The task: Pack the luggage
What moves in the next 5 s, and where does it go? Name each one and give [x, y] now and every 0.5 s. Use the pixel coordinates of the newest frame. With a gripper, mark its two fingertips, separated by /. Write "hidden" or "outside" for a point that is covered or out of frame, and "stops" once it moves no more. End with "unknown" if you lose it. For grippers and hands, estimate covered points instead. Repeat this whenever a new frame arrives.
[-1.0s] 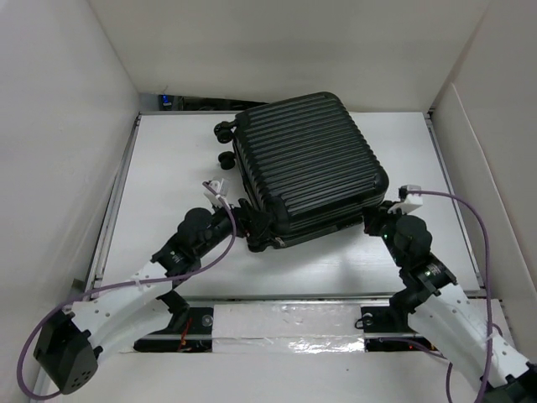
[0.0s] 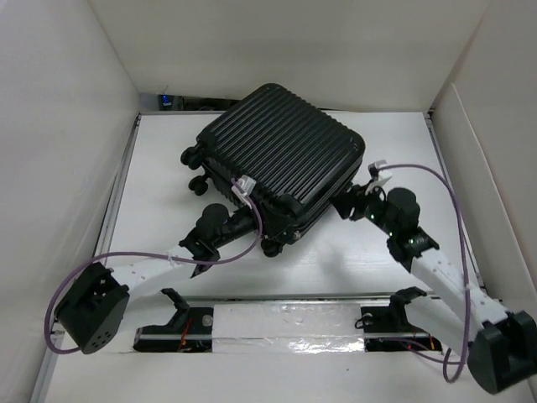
black ribbed hard-shell suitcase: [279, 164] [282, 162] [284, 161] [286, 159] [292, 150] [288, 144] [289, 156] stops
robot's left gripper: [287, 216]/[294, 220] [305, 215]/[310, 217] [304, 214]/[310, 216] [310, 214]/[316, 215] [306, 199]/[312, 198] [295, 193]/[300, 190] [300, 210]/[310, 208] [263, 202]/[265, 202] [282, 245]/[290, 248] [294, 234]/[304, 238] [298, 231]/[300, 231]
robot's right gripper: [330, 197]/[338, 194] [308, 242]/[316, 235] [307, 233]/[309, 231] [298, 238]/[298, 238] [284, 223]/[284, 223] [269, 214]/[269, 214] [264, 249]/[281, 240] [273, 259]/[273, 259] [298, 257]/[320, 247] [300, 235]/[324, 229] [292, 225]/[313, 220]

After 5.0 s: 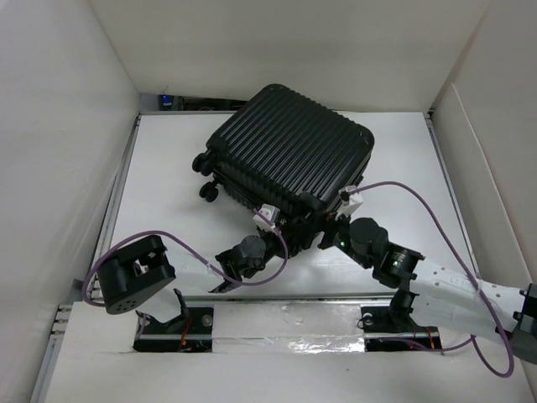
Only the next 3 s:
robot's left gripper: [298, 231]/[300, 231] [295, 228]/[297, 229] [293, 229]/[305, 234] [301, 226]/[305, 227] [297, 225]/[299, 226] [274, 218]/[276, 218] [255, 213]/[274, 215]
robot's right gripper: [292, 225]/[313, 220] [294, 220]/[305, 219] [292, 221]/[304, 219] [290, 221]/[300, 219] [297, 225]/[307, 222] [301, 228]/[311, 225] [298, 227]/[318, 220]

